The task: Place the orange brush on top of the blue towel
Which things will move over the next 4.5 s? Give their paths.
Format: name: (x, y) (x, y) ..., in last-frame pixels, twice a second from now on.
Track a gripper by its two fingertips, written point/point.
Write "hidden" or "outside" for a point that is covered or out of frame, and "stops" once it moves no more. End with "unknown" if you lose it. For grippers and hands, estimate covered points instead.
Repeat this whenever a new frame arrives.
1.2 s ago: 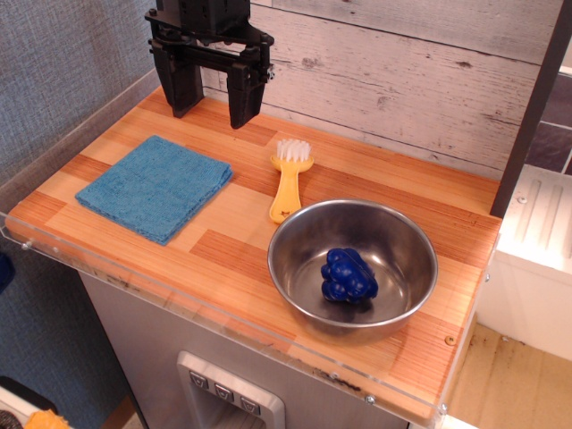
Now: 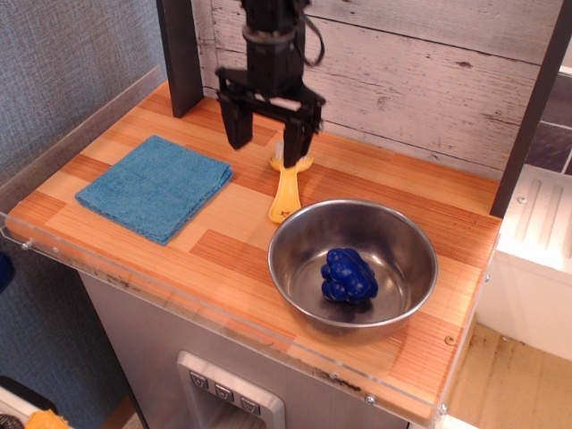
yellow-orange brush with white bristles: (290, 179) (290, 179) (292, 181) (277, 174) (221, 155) (164, 136) (134, 141) (144, 177) (144, 186) (144, 186)
black robot gripper: (238, 147)/(291, 167) (254, 170)/(305, 185) (268, 186)/(310, 198) (262, 183)/(288, 193) (203, 162)/(230, 172) (144, 141)/(172, 152) (114, 136)/(142, 147) (123, 150)/(158, 163) (139, 142)/(189, 162) (173, 131)/(223, 153)

